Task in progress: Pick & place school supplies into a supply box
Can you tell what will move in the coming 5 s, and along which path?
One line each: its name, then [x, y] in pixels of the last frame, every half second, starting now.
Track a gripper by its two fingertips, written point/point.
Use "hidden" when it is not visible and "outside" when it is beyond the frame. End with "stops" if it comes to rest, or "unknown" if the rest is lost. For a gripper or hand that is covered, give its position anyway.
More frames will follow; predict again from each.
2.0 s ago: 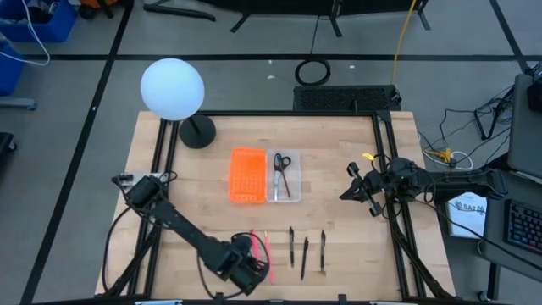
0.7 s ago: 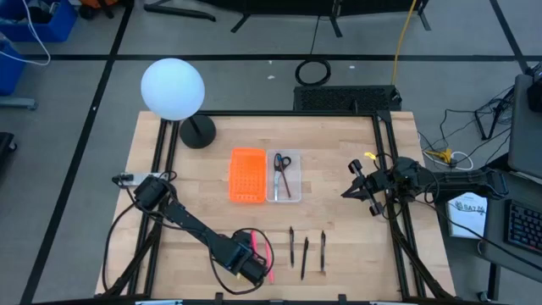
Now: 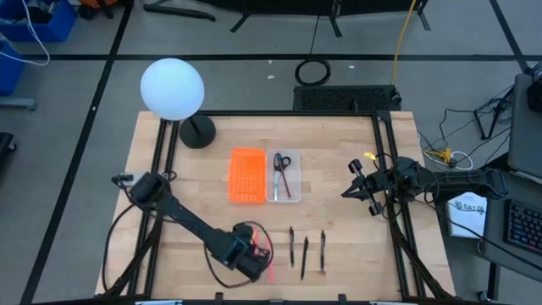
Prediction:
yellow pen: hidden [258, 210] [275, 172] [279, 172] [277, 175] [275, 175] [274, 176] [269, 178] stops
robot's left gripper: [247, 253]/[248, 254] [258, 206]/[259, 207] [274, 170]/[275, 171] [279, 175]/[280, 175] [279, 175]/[280, 175] [275, 175]/[276, 175] [276, 175]/[277, 175] [278, 174]/[280, 175] [267, 187]/[268, 187] [223, 244]/[223, 244] [246, 260]/[246, 260]

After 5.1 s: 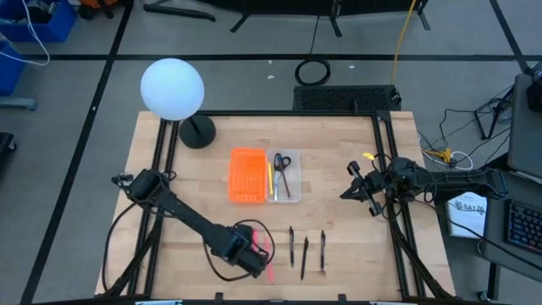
pink pen: [254, 249] [254, 249] [254, 249] [258, 243] [277, 235] [355, 224] [370, 224] stops
robot's left gripper: [246, 257]/[246, 257] [258, 247]/[264, 249] [250, 257]/[259, 260] [253, 258]/[254, 258] [261, 240]/[262, 240] [273, 220]/[273, 220] [273, 228]/[273, 228] [262, 200]/[262, 200] [233, 187]/[233, 187] [225, 162]/[226, 164] [225, 160]/[226, 161]
robot's right gripper: [341, 196]/[341, 196] [341, 196]/[341, 196] [341, 196]/[341, 196] [341, 196]/[341, 196] [341, 196]/[341, 196] [341, 196]/[341, 196] [340, 197]/[340, 197] [339, 197]/[339, 197] [337, 197]/[337, 197] [341, 183]/[341, 183] [366, 210]/[366, 209]

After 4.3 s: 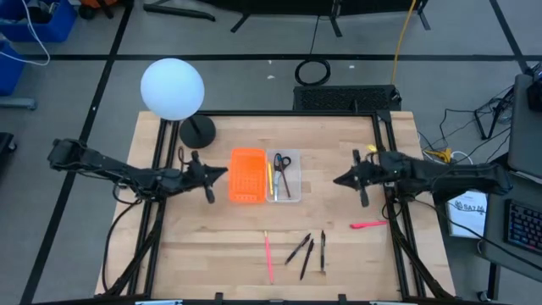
pink pen: [369, 225] [369, 225] [369, 225] [369, 225] [367, 225] [366, 225] [359, 219] [336, 193] [305, 156] [283, 160] [275, 169]
robot's left gripper: [228, 169]/[228, 170] [224, 158]/[225, 160] [227, 164]/[228, 166] [229, 170]/[230, 171] stops
robot's right gripper: [334, 181]/[334, 181] [359, 198]/[359, 198] [370, 222]/[371, 218] [375, 229]/[374, 222] [375, 229]/[374, 223] [373, 225]/[372, 224] [360, 226]/[360, 225] [337, 199]/[338, 198] [305, 150]/[306, 150] [280, 165]/[280, 165] [273, 171]/[274, 171]

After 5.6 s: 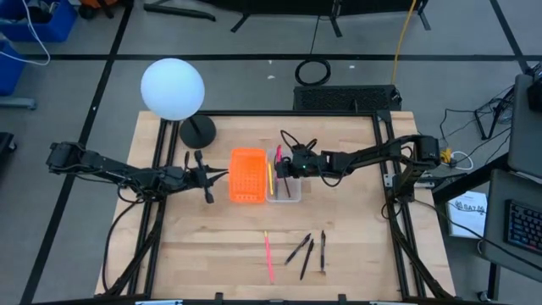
pink pen: [277, 164] [277, 169] [278, 171] [278, 172] stops
robot's right gripper: [276, 168]/[277, 167] [275, 170]/[275, 170] [276, 174]/[277, 174] [275, 174]/[278, 174] [275, 149]/[277, 147] [301, 151]/[302, 151] [328, 156]/[328, 156] [331, 165]/[331, 165] [330, 172]/[330, 172] [328, 176]/[328, 176] [329, 184]/[329, 184]

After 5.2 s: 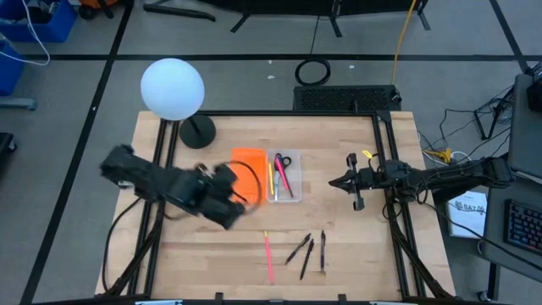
robot's left gripper: [231, 187]/[231, 187] [266, 244]/[266, 244] [276, 244]/[276, 244] [263, 237]/[264, 238] [274, 232]/[275, 235] [269, 237]/[269, 237] [259, 238]/[264, 240] [261, 234]/[270, 236] [261, 229]/[270, 231] [260, 233]/[269, 235] [260, 234]/[270, 237]

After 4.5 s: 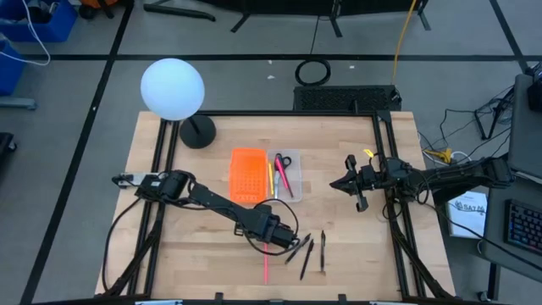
pink pencil: [266, 258] [266, 258] [266, 258] [266, 258] [266, 258] [262, 258] [264, 238] [270, 205] [277, 172] stops
robot's left gripper: [260, 233]/[269, 235] [260, 234]/[270, 237] [261, 235]/[270, 237] [262, 235]/[271, 238] [264, 238]/[273, 241] [267, 240]/[269, 240] [269, 237]/[269, 237] [283, 195]/[284, 195] [281, 158]/[281, 158] [278, 159]/[279, 159] [275, 155]/[276, 155]

